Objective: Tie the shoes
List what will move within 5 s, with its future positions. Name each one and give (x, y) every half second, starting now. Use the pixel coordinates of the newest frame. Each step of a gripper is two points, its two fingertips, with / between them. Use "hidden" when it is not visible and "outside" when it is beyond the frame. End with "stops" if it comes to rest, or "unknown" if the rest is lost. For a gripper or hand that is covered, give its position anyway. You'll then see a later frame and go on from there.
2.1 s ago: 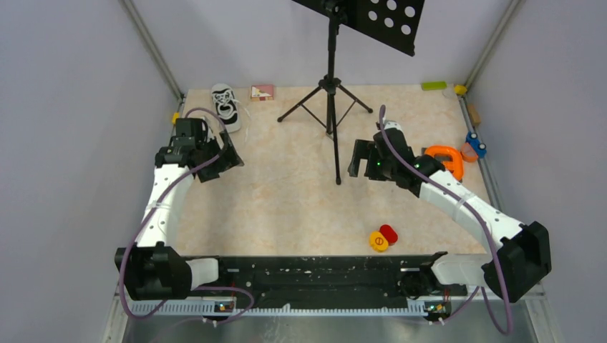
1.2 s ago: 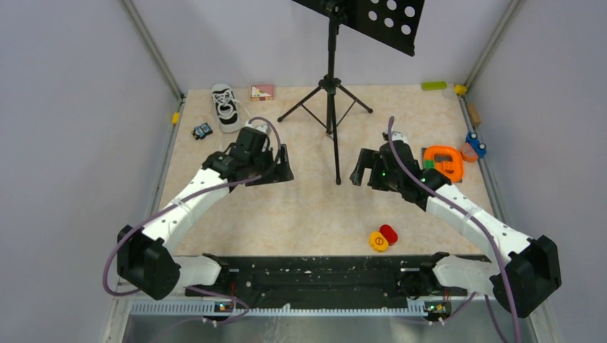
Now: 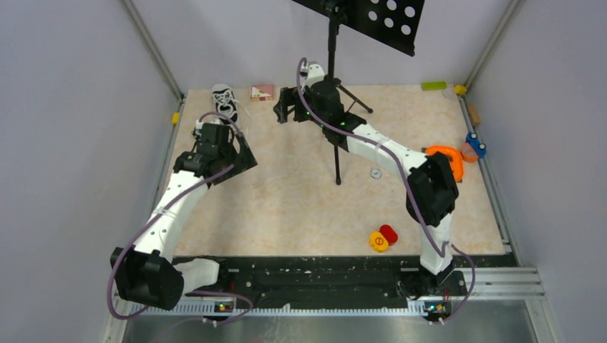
black and white sneaker: (226, 108) (226, 108) (226, 108) (226, 108) (226, 108) (226, 108) (226, 108) (257, 127) (295, 172) (310, 191) (311, 195)
black tripod music stand: (338, 76) (341, 75) (360, 72) (376, 70) (381, 68) stops
robot's left gripper: (229, 175)/(254, 163) (229, 176)/(254, 165) (233, 177)/(258, 166) (232, 175)/(257, 164) (223, 139)/(234, 132) (210, 124)/(222, 112) (222, 123)/(223, 122) (246, 143)/(246, 143) (280, 188)/(280, 188) (292, 206)/(302, 203) (273, 178)/(291, 171)
robot's right gripper: (274, 109)/(298, 103) (282, 104)/(308, 98) (318, 117)/(343, 113) (342, 114)/(369, 112) (342, 125)/(368, 122) (332, 137)/(359, 132) (337, 148)/(363, 144) (335, 146)/(362, 145) (344, 147)/(370, 148) (360, 159)/(386, 161) (352, 170)/(378, 172)

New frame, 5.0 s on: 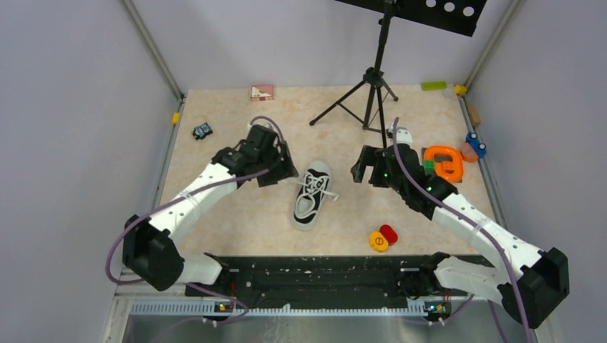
robot's left gripper: (278, 181)/(296, 174) (280, 185)/(300, 175) (288, 184)/(288, 184) stops
robot's right gripper: (353, 169)/(379, 172) (342, 175)/(368, 178) (334, 186)/(355, 195) (330, 190)/(343, 200) (340, 190)/(340, 190) (307, 162)/(307, 162) (311, 187)/(322, 187) (334, 190)/(352, 194) (333, 204)/(348, 207) (339, 202)/(349, 205) (345, 199)/(356, 201)

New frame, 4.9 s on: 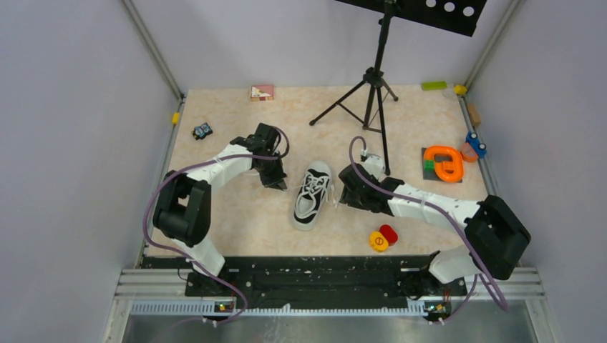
robot's left gripper: (285, 188)/(285, 188) (285, 188)/(285, 188) (286, 188)/(286, 188) (286, 188)/(286, 188) (257, 181)/(270, 175) (252, 188)/(268, 175) (263, 179)/(263, 179) (263, 154)/(263, 154) (278, 149)/(278, 149) (286, 153)/(286, 153) (292, 152)/(292, 152)
robot's right gripper: (344, 197)/(355, 200) (339, 207)/(349, 209) (331, 204)/(341, 205) (345, 202)/(345, 202) (382, 186)/(382, 186) (390, 190)/(390, 190) (388, 189)/(388, 189) (380, 168)/(380, 168) (332, 144)/(332, 144) (303, 146)/(303, 146) (283, 167)/(283, 167)

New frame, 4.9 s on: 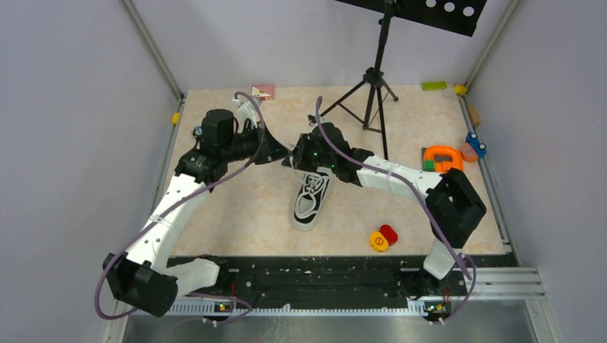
black and white sneaker: (311, 195) (311, 195) (311, 195) (317, 194) (325, 191) stops
robot's left gripper: (292, 152)/(292, 152) (296, 149)/(296, 149) (300, 151)/(300, 151) (299, 150)/(299, 150) (299, 153)/(299, 153) (298, 157)/(298, 157) (292, 162)/(292, 162) (293, 164)/(293, 164) (293, 165)/(293, 165) (290, 165)/(290, 165) (282, 175)/(282, 175)
robot's right gripper: (283, 163)/(283, 163) (299, 166)/(307, 168) (312, 192)/(327, 195) (319, 202)/(319, 202) (335, 190)/(344, 188) (300, 185)/(315, 181) (276, 206)/(288, 199) (274, 206)/(283, 201) (289, 200)/(289, 200) (312, 173)/(312, 173) (327, 169)/(327, 169)

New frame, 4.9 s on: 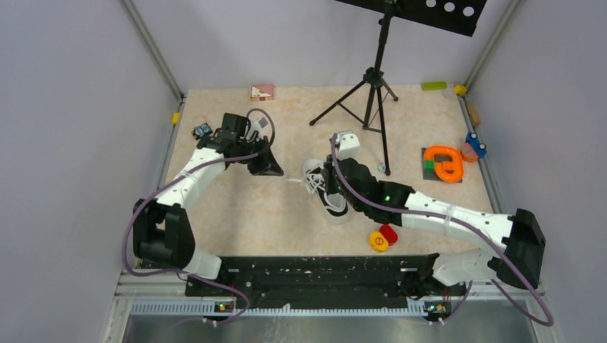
robot's left gripper: (283, 173)/(283, 173) (288, 197)/(288, 197) (278, 201)/(278, 201) (276, 197)/(292, 196) (297, 181)/(312, 180) (312, 184)/(323, 184) (316, 187)/(317, 187) (317, 171)/(317, 171) (315, 171)/(316, 171) (310, 168)/(321, 169) (312, 176)/(317, 177)
robot's right gripper: (323, 169)/(323, 169) (335, 167)/(335, 167) (340, 170)/(340, 170) (339, 173)/(339, 173) (338, 174)/(338, 174) (338, 174)/(338, 174) (339, 174)/(339, 174) (340, 173)/(340, 173) (345, 165)/(345, 165) stops

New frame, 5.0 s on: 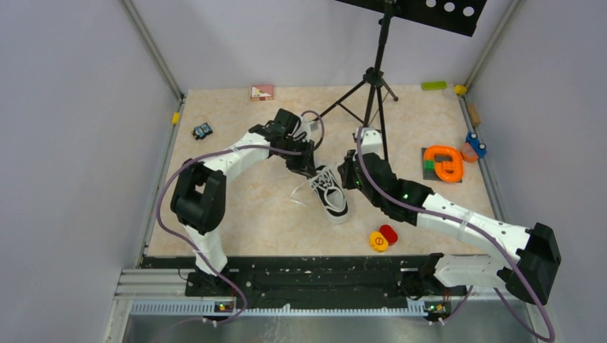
robot's right gripper: (340, 166)/(340, 166) (332, 174)/(332, 174) (325, 177)/(325, 177) (325, 186)/(325, 186) (320, 190)/(320, 190) (321, 179)/(321, 179) (319, 178)/(319, 178) (318, 176)/(327, 178) (329, 170)/(338, 171) (319, 162)/(329, 163) (314, 174)/(322, 173)

